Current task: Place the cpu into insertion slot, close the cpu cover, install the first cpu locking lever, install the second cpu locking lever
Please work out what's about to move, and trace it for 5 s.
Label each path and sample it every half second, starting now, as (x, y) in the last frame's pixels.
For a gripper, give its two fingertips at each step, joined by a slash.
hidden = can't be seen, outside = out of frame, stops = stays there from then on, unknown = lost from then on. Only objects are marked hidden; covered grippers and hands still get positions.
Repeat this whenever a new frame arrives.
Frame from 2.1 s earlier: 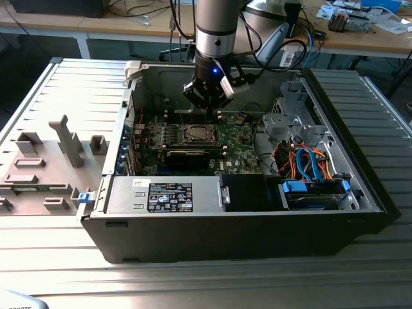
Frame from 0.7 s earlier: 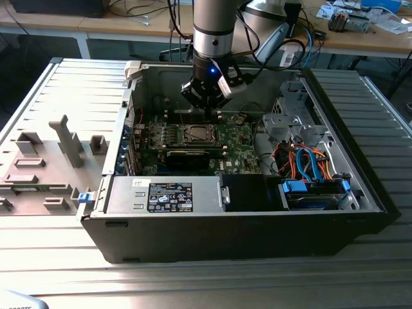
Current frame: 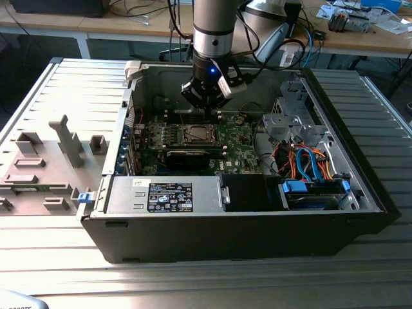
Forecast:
gripper: (207, 120)/(207, 120) (205, 119)/(205, 119) (204, 119)/(204, 119) (202, 119)/(202, 119) (201, 119)/(201, 119) (201, 119)/(201, 119) stops

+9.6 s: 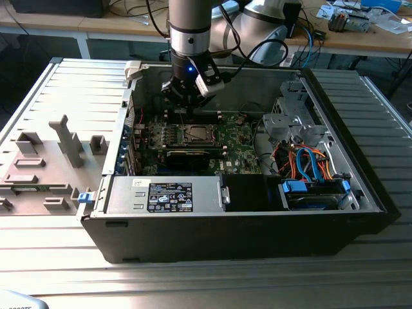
gripper: (190, 119)/(190, 119) (190, 119)/(190, 119) (189, 119)/(189, 119) (189, 119)/(189, 119) (189, 119)/(188, 119) (188, 119)/(188, 119) (188, 119)/(188, 119) (186, 119)/(186, 119) (184, 118)/(184, 118) (180, 117)/(180, 117) (178, 116)/(178, 116)

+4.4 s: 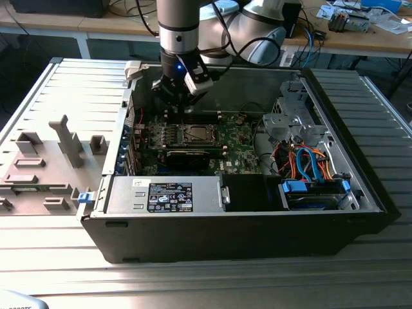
metal CPU locking lever: (180, 115) (180, 115) (180, 115) (180, 115) (180, 115) (181, 114) (183, 114) (185, 114) (188, 115) (192, 117) (196, 118)
gripper: (181, 117)/(181, 117) (178, 116)/(178, 116) (175, 115)/(175, 115) (174, 113)/(174, 113) (174, 111)/(174, 111) (176, 111)/(176, 111) (180, 111)/(179, 111) (182, 111)/(182, 111) stops

